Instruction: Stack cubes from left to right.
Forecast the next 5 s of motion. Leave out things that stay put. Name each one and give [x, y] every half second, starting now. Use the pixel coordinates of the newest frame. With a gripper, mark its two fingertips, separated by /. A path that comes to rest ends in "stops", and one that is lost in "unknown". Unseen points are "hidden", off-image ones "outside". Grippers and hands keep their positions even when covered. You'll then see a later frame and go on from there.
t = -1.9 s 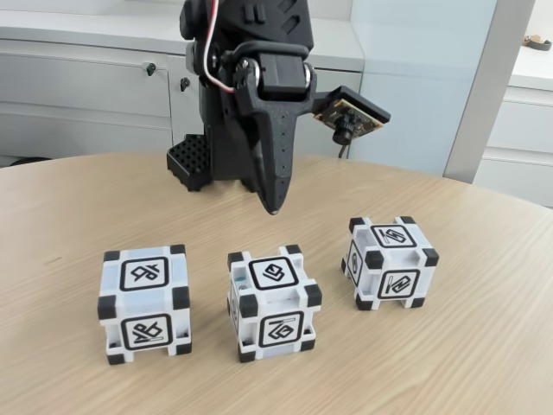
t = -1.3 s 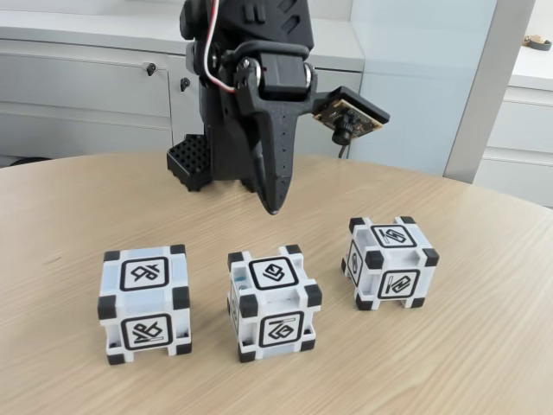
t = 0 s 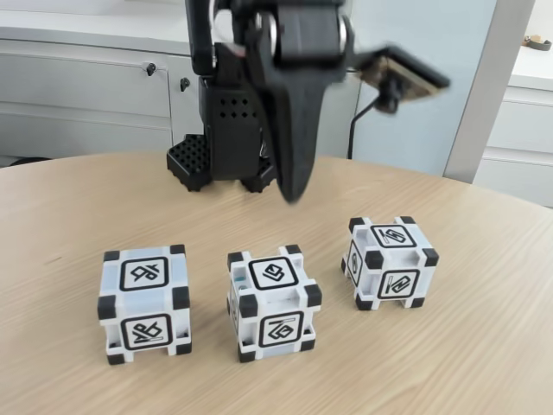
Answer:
white cube with paperclip symbol: [390, 263] [390, 263] [390, 263] [390, 263] [390, 263] [387, 259] [397, 240] [417, 212] [401, 204] [322, 222] [228, 227]
black robot gripper: [292, 203]/[288, 199] [294, 241]/[290, 235] [374, 219]/[370, 214] [422, 237]/[383, 212] [439, 267]/[378, 219] [410, 281]/[370, 233] [414, 261]/[375, 222] [444, 223]/[388, 197] [430, 209]/[369, 188] [339, 227]/[300, 203] [231, 233]/[224, 207]

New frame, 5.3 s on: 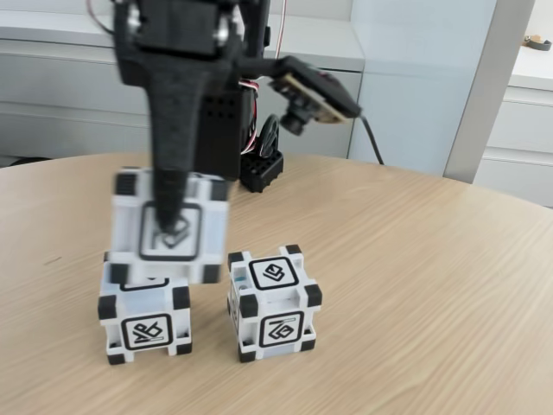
white cube with paperclip symbol: [170, 224] [151, 215] [162, 211] [128, 207] [126, 219] [120, 237] stops
white cube with curled symbol: [273, 302] [273, 302] [273, 302] [273, 302] [273, 302] [273, 302] [273, 302] [273, 302] [273, 302] [270, 297] [270, 287]
black robot gripper: [168, 232]/[175, 206] [146, 227]/[157, 201] [157, 225]/[164, 199] [120, 220]/[138, 195] [121, 219]/[140, 194] [161, 219]/[171, 194] [241, 243]/[233, 205] [291, 297]/[265, 226] [290, 339]/[265, 262] [272, 365]/[265, 291] [272, 348]/[265, 285]

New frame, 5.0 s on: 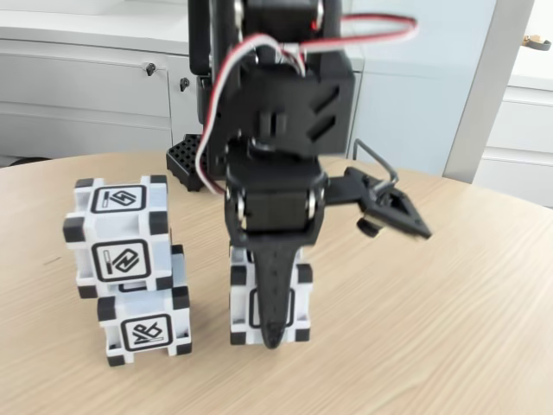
white cube with curled symbol: [270, 287] [297, 204] [308, 61] [209, 54] [189, 84] [147, 85] [113, 81] [100, 79] [101, 79] [101, 102] [102, 117]
black robot gripper: [272, 348]/[265, 285] [312, 251]/[285, 214] [341, 52]/[298, 73] [221, 35]/[213, 65] [193, 104]/[192, 96] [144, 114]/[155, 98] [105, 110]/[126, 94] [92, 108]/[115, 92] [92, 108]/[116, 92] [89, 138]/[116, 115] [90, 159]/[117, 130]

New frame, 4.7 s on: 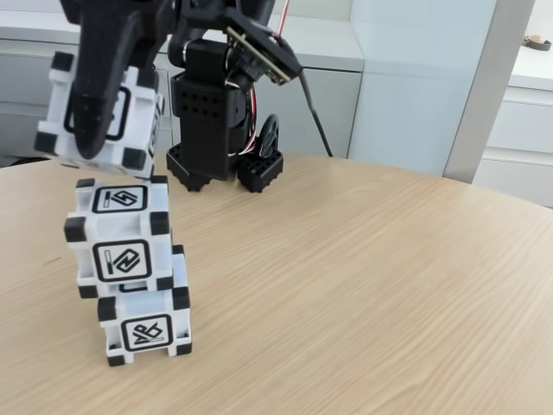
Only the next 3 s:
white cube with curled symbol: [101, 117] [103, 117] [100, 158] [106, 160] [110, 161] stops
black robot gripper: [87, 158]/[116, 130] [92, 160]/[118, 130] [97, 153]/[124, 131] [106, 153]/[130, 131] [180, 130]/[187, 120] [227, 117]/[223, 113] [231, 118]/[226, 115]

